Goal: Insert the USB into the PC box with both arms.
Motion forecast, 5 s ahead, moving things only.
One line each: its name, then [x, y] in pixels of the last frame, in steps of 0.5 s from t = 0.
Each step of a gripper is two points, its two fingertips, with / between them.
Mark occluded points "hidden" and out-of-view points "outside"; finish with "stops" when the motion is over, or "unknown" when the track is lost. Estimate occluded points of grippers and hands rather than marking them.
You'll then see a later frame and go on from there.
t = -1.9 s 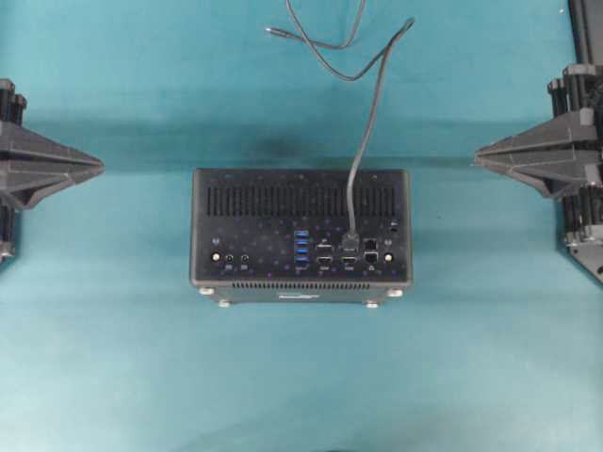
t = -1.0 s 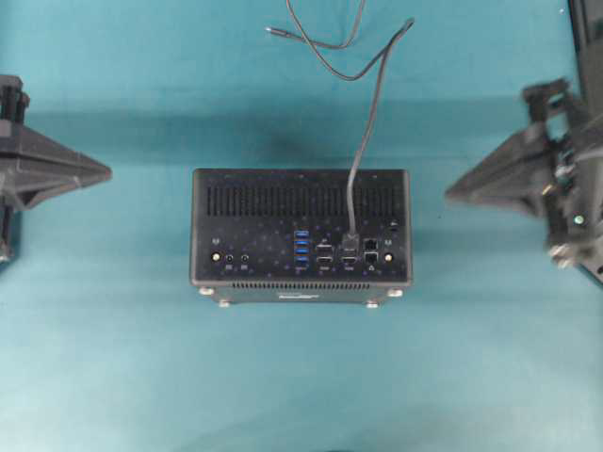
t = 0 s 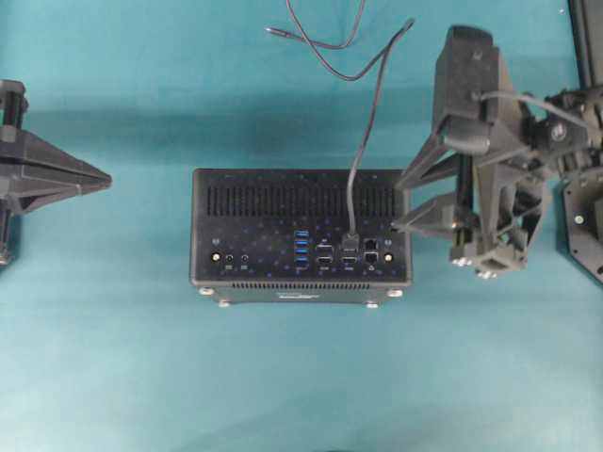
black USB cable: [358, 102] [358, 102] [358, 102] [358, 102] [358, 102] [358, 102] [360, 99] [354, 89] [341, 91] [337, 93] [334, 96]
robot's left gripper: [107, 183]/[106, 187] [107, 184]/[107, 188] [104, 183]/[103, 187] [98, 182]/[97, 186] [98, 184]/[97, 188] [94, 183]/[94, 187] [93, 183]/[93, 187] [93, 183]/[92, 187] [86, 181]/[86, 185] [67, 177]/[66, 181] [68, 179]/[68, 182]
robot's right gripper: [402, 239]/[404, 191] [379, 262]/[383, 201] [356, 268]/[361, 207] [351, 267]/[356, 212] [350, 259]/[353, 219] [349, 250]/[351, 232] [351, 244]/[351, 237] [336, 224]/[337, 217] [309, 225]/[309, 218] [296, 229]/[296, 222] [302, 228]/[302, 221]

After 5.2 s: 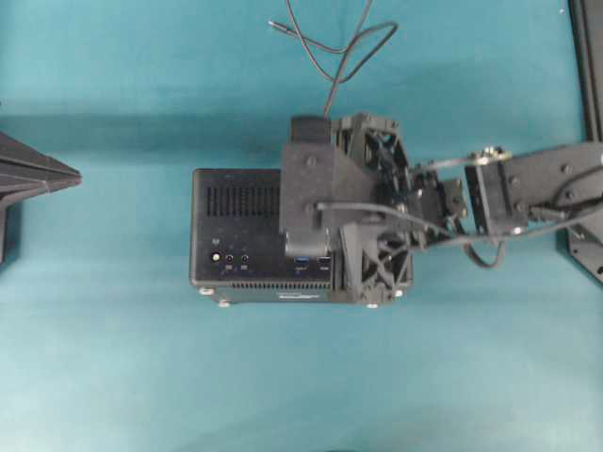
robot's right gripper: [302, 233]/[302, 226] [301, 244]/[301, 237] [304, 250]/[304, 243] [306, 251]/[306, 244] [313, 245]/[313, 238] [308, 237]/[309, 230] [314, 231]/[314, 224] [310, 230]/[310, 224] [305, 235]/[306, 229] [307, 244]/[307, 237] [307, 241]/[307, 234]

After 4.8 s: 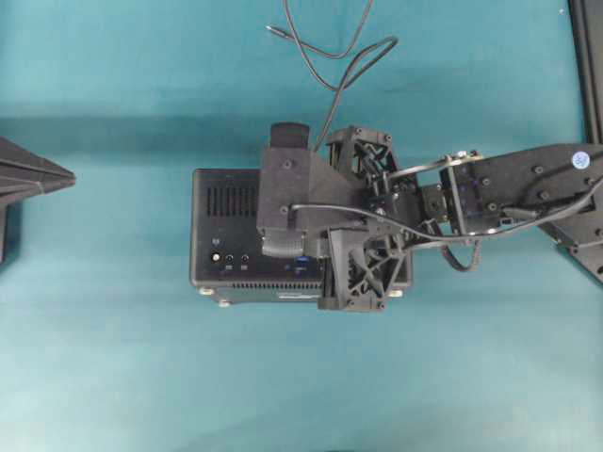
robot's right gripper: [308, 246]/[308, 240] [307, 236]/[307, 229] [305, 246]/[305, 239] [305, 255]/[306, 219] [308, 251]/[310, 200] [299, 237]/[300, 214] [305, 234]/[305, 226] [307, 241]/[308, 233] [308, 232]/[308, 224] [309, 247]/[309, 239] [308, 246]/[308, 238]

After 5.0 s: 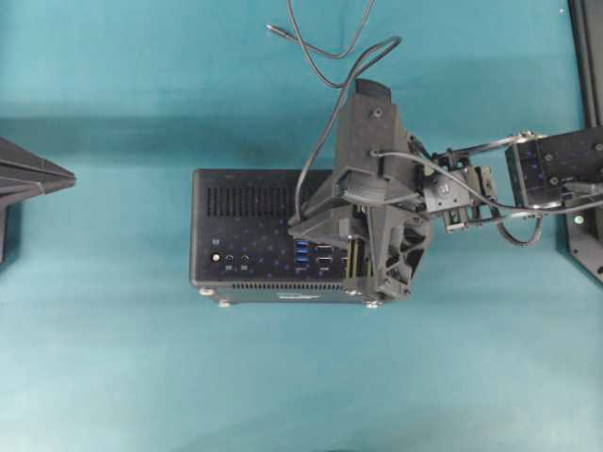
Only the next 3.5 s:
robot's right gripper: [307, 245]/[308, 238] [308, 247]/[308, 240] [308, 247]/[309, 240] [306, 238]/[307, 231] [308, 248]/[308, 241] [307, 241]/[309, 224] [308, 252]/[312, 202] [346, 245]/[349, 195]

